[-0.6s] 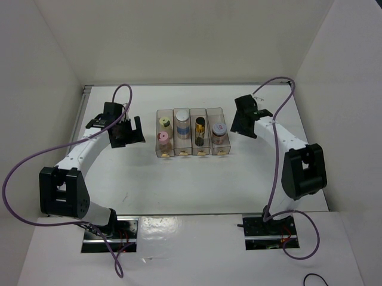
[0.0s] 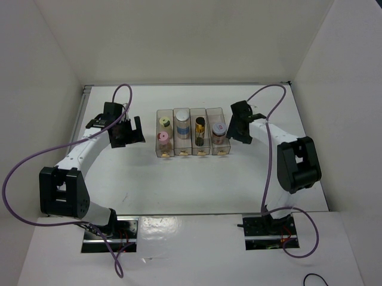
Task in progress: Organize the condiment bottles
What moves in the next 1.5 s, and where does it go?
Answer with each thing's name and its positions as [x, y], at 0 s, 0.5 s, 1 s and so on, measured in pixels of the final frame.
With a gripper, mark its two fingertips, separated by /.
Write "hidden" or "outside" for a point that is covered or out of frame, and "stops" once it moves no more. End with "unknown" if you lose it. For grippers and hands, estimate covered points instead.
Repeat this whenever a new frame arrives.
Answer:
robot's right gripper: [230, 138]/[243, 142] [226, 140]/[242, 145] [234, 118]/[254, 127] [242, 113]/[261, 122]

